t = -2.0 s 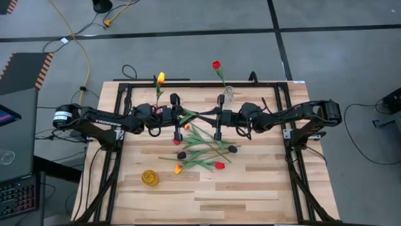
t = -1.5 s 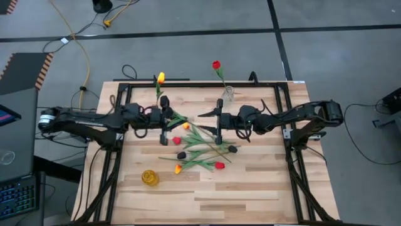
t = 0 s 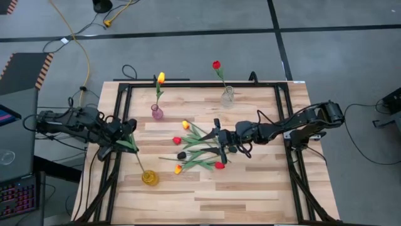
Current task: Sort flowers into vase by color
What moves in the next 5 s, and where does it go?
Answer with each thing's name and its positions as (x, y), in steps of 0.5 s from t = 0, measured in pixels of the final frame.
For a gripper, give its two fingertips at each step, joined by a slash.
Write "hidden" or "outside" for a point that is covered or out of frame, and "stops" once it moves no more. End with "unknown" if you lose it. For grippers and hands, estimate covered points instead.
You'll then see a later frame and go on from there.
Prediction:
black tulip: (132, 147) (126, 143) (132, 145) (136, 147) (137, 153) (135, 160) stops
robot's left gripper: (138, 151)/(137, 152) (132, 148)/(132, 149) (138, 149)/(137, 150) (140, 150)/(139, 152) (141, 153)/(137, 159) (137, 153)/(131, 159) (144, 122)/(142, 130) (160, 120)/(161, 129) (168, 122)/(169, 131) stops
robot's right gripper: (200, 150)/(198, 140) (200, 150)/(199, 141) (200, 150)/(199, 141) (200, 150)/(199, 141) (200, 150)/(199, 141) (200, 150)/(199, 141) (200, 148)/(199, 138) (204, 135)/(206, 127) (209, 132)/(212, 126) (211, 136)/(213, 131) (209, 136)/(211, 131)

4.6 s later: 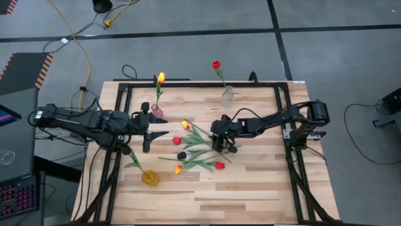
black tulip: (212, 149) (212, 149) (212, 149) (217, 141) (217, 131) (209, 121) (201, 116) (197, 118) (194, 120) stops
robot's left gripper: (168, 122)/(168, 131) (167, 123)/(168, 132) (167, 123)/(168, 132) (167, 123)/(168, 132) (167, 123)/(168, 132) (168, 123)/(168, 132) (173, 122)/(174, 131) (179, 123)/(180, 132) (181, 124)/(183, 131) (182, 127)/(182, 127) (182, 127)/(182, 127)
robot's right gripper: (209, 137)/(211, 132) (209, 136)/(211, 131) (210, 135)/(211, 134) (212, 133)/(212, 132) (211, 130)/(211, 130) (203, 122)/(203, 122) (189, 120)/(189, 120) (185, 126)/(185, 125) (184, 127)/(184, 127) stops

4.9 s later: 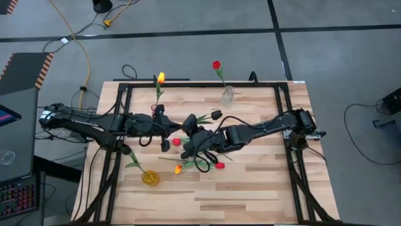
black tulip: (196, 123) (195, 119) (184, 109) (168, 102) (157, 111) (164, 117) (171, 124) (175, 128) (176, 129) (177, 132) (177, 140)
robot's left gripper: (182, 127)/(182, 127) (181, 124)/(181, 124) (171, 116)/(171, 116) (157, 111)/(157, 111) (152, 120)/(152, 120) (155, 126)/(155, 126) (161, 132)/(161, 132) (165, 134)/(165, 134) (167, 133)/(167, 133) (167, 133)/(167, 133) (159, 120)/(161, 128)
robot's right gripper: (182, 127)/(181, 126) (181, 130)/(179, 124) (177, 134)/(178, 126) (183, 129)/(185, 122) (183, 133)/(185, 127) (168, 127)/(169, 120) (167, 132)/(167, 125) (167, 134)/(167, 127) (167, 134)/(167, 128) (167, 132)/(167, 130) (169, 131)/(169, 129)

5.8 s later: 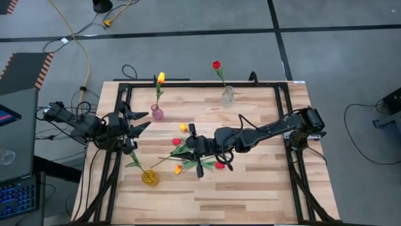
black tulip: (178, 153) (171, 154) (168, 155) (166, 156) (164, 158) (161, 159) stops
robot's right gripper: (171, 156)/(171, 154) (164, 155)/(164, 154) (163, 158)/(163, 157) (162, 160)/(162, 158) (158, 161)/(158, 160) (158, 163)/(158, 158) (157, 166)/(157, 155) (155, 168)/(154, 157) (154, 164)/(154, 155) (153, 159)/(153, 154) (153, 157)/(153, 152)

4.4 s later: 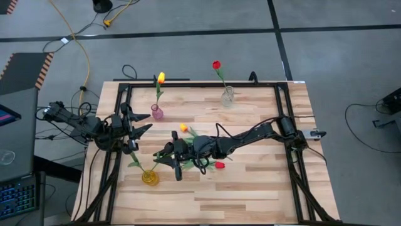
black tulip: (160, 159) (160, 159) (160, 159) (160, 158) (159, 159) (152, 159) (147, 161) (146, 162) stops
robot's left gripper: (151, 116)/(152, 124) (150, 116)/(152, 124) (147, 121)/(147, 130) (145, 126)/(143, 135) (146, 125)/(144, 134) (146, 125)/(145, 134) (146, 125)/(145, 134) (146, 125)/(145, 134) (146, 125)/(145, 134) (147, 123)/(146, 132) (151, 121)/(152, 130)
robot's right gripper: (154, 160)/(153, 155) (153, 157)/(153, 152) (153, 156)/(153, 151) (152, 154)/(152, 148) (151, 154)/(151, 149) (143, 151)/(143, 146) (136, 156)/(137, 151) (138, 161)/(139, 148) (162, 156)/(162, 143) (196, 145)/(197, 133) (208, 156)/(209, 145)

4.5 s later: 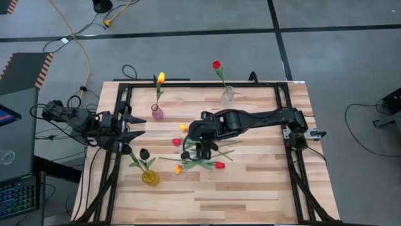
yellow tulip: (202, 140) (202, 140) (202, 140) (202, 140) (202, 140) (202, 140) (202, 140) (201, 136) (197, 123) (191, 111) (184, 106)
robot's left gripper: (147, 123)/(146, 132) (151, 121)/(152, 130) (164, 119)/(166, 127) (168, 109)/(170, 116) (166, 99)/(168, 106) (166, 100)/(169, 107) (166, 100)/(169, 107) (166, 100)/(169, 107) (166, 98)/(169, 105) (158, 95)/(161, 102) (152, 93)/(155, 100)
robot's right gripper: (196, 145)/(197, 133) (208, 156)/(209, 145) (207, 160)/(208, 150) (200, 139)/(203, 130) (191, 133)/(194, 124) (186, 135)/(190, 127) (188, 136)/(191, 130) (188, 130)/(188, 130) (183, 118)/(183, 117) (174, 100)/(174, 99) (181, 94)/(181, 93)

